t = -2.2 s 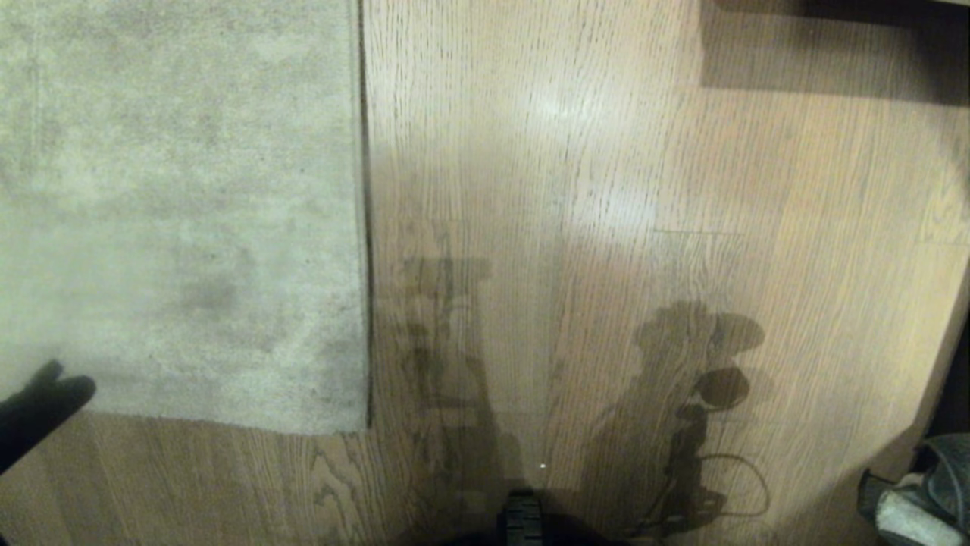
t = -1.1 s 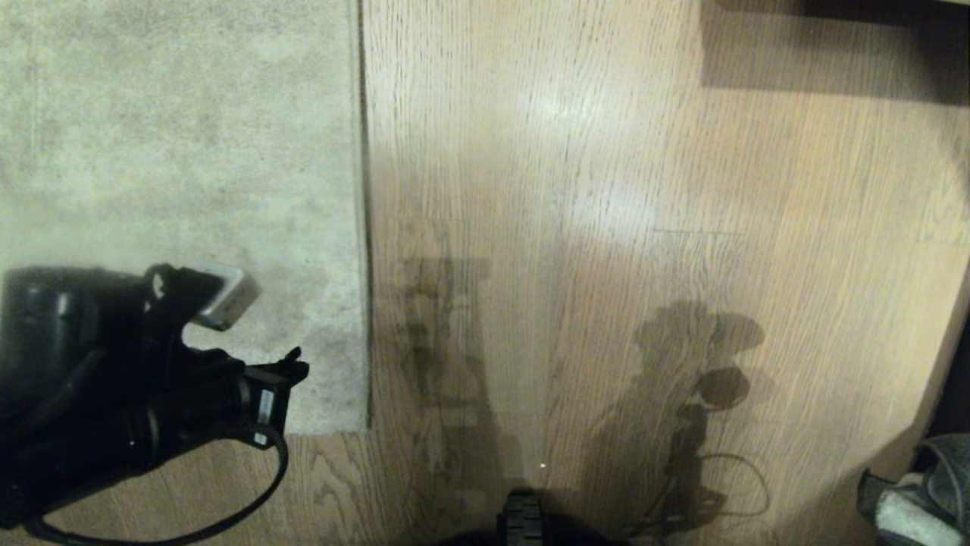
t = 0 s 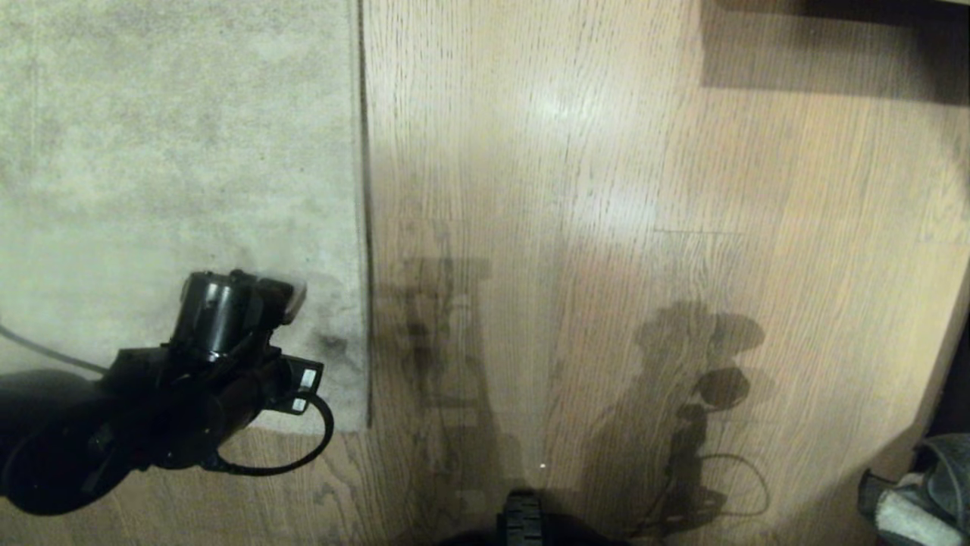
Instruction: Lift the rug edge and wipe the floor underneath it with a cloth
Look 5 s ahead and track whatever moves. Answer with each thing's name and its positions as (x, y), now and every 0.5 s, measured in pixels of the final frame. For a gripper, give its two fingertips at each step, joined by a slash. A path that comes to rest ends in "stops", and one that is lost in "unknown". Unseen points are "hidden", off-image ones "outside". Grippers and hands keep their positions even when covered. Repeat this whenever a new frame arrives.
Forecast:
light grey rug: (182, 209) (182, 209) (182, 209) (182, 209) (182, 209) (174, 206) (165, 202) stops
robot's left gripper: (270, 362)/(337, 377) (272, 298)/(341, 320) (319, 279)/(388, 293) (326, 282)/(390, 307) (315, 278)/(375, 310) (294, 272)/(353, 309) (262, 275)/(323, 317) (236, 309)/(293, 362) (227, 326)/(280, 386) (199, 360)/(259, 420) (149, 406)/(216, 468)

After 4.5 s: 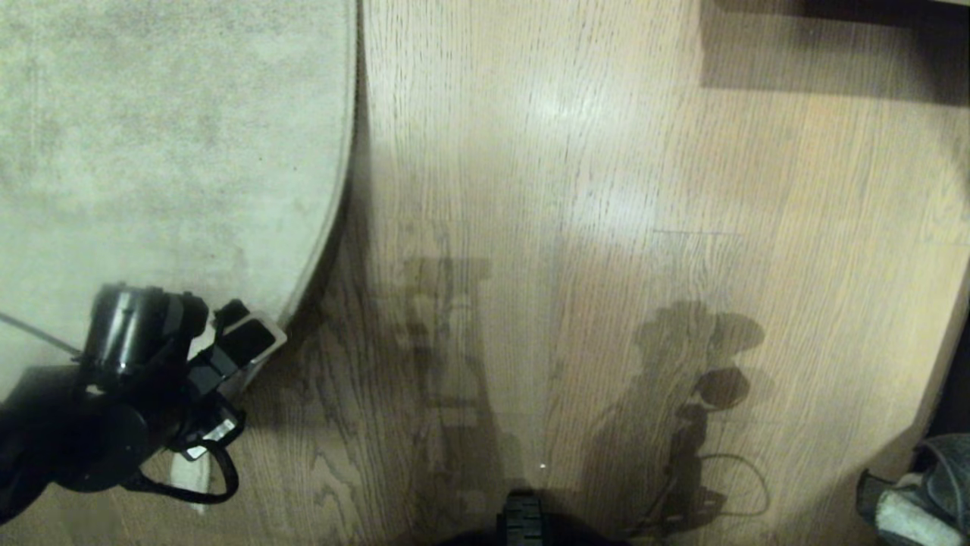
light grey rug: (159, 200) (161, 200) (163, 200) (181, 209) stops
robot's left gripper: (198, 363)/(258, 423) (142, 409)/(210, 471) (101, 443)/(187, 491) (127, 431)/(210, 477) (174, 410)/(250, 450) (225, 338)/(304, 359) (246, 326)/(327, 335) (275, 299)/(352, 303) (321, 285)/(393, 293) (314, 294)/(388, 306) (312, 302)/(383, 313)

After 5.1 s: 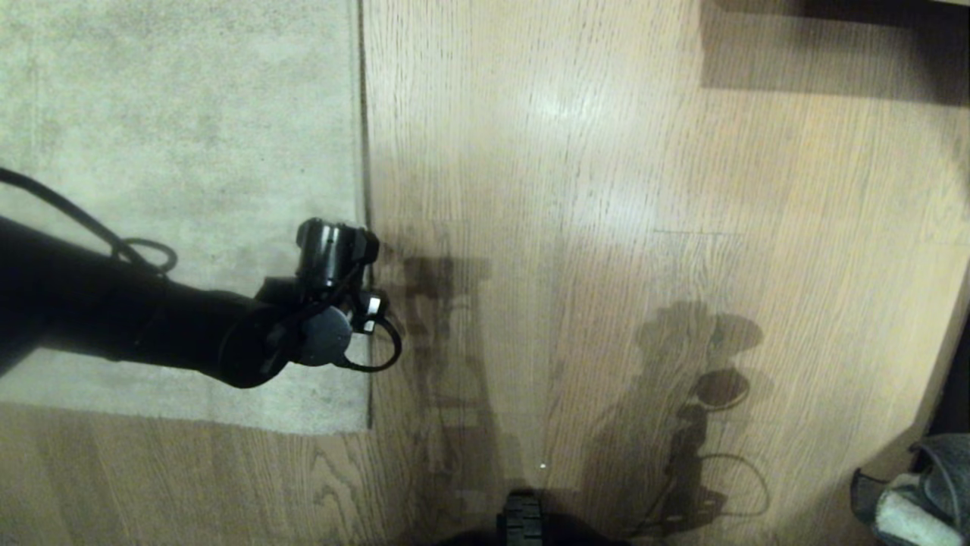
robot's left gripper: (315, 301)/(386, 312) (308, 314)/(378, 326) (261, 339)/(333, 359) (213, 347)/(287, 377) (179, 355)/(252, 392) (194, 355)/(265, 388) (213, 366)/(281, 399) (219, 327)/(295, 357) (230, 291)/(313, 318) (229, 279)/(314, 307) (273, 276)/(351, 299)

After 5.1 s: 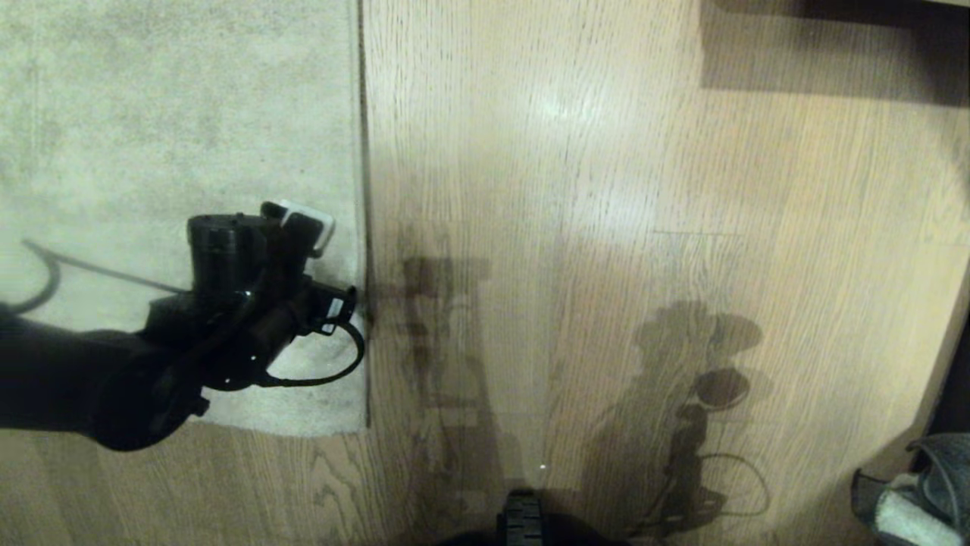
robot's left gripper: (289, 278)/(364, 302) (326, 284)/(393, 308) (326, 298)/(392, 323) (316, 312)/(381, 338) (311, 310)/(373, 339) (301, 313)/(360, 347) (263, 334)/(321, 375) (247, 336)/(306, 378) (253, 329)/(324, 362) (244, 321)/(328, 342) (287, 303)/(365, 320)

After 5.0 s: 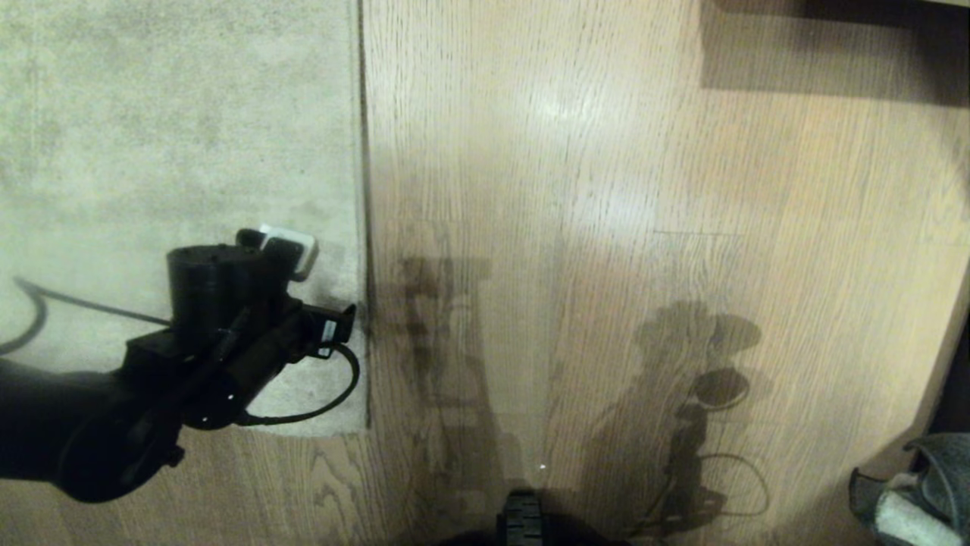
light grey rug: (182, 211) (182, 211) (182, 211) (179, 213) (172, 212) (164, 208) (156, 196) stops
robot's left gripper: (287, 303)/(365, 320) (332, 297)/(400, 313) (320, 299)/(384, 322) (296, 296)/(360, 324) (264, 309)/(328, 343) (217, 326)/(280, 370) (190, 320)/(255, 370) (161, 325)/(235, 376) (132, 353)/(212, 405) (124, 378)/(196, 422) (155, 405)/(168, 413)

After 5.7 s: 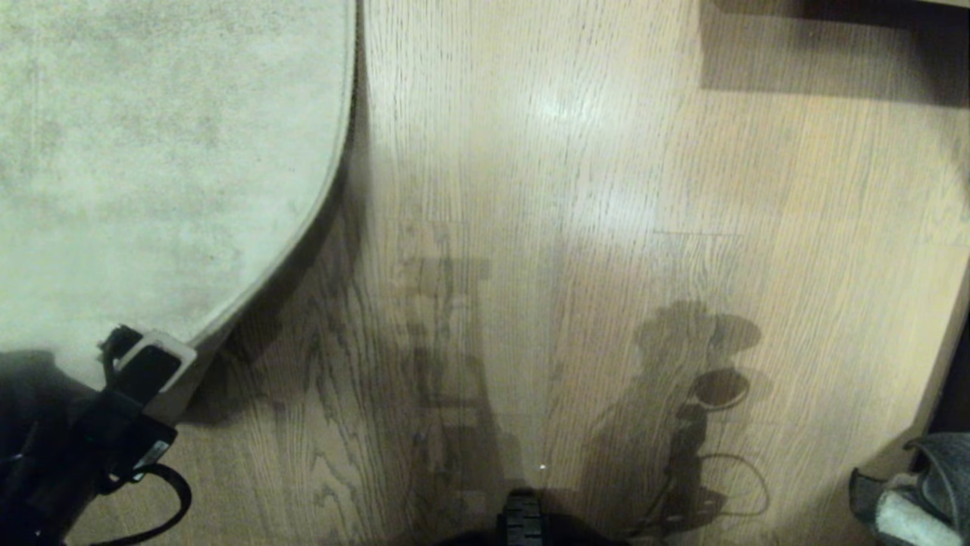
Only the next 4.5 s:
light grey rug: (155, 190) (159, 181) (155, 171) (153, 170) (151, 170) (150, 172) (149, 174) stops
robot's left gripper: (154, 400)/(162, 403) (168, 359)/(176, 362) (117, 352)/(126, 354) (93, 358)/(103, 360) (92, 366)/(103, 368) (89, 371)/(100, 373) (93, 377)/(103, 379) (104, 393)/(114, 395) (116, 401)/(126, 404) (120, 411)/(129, 414)

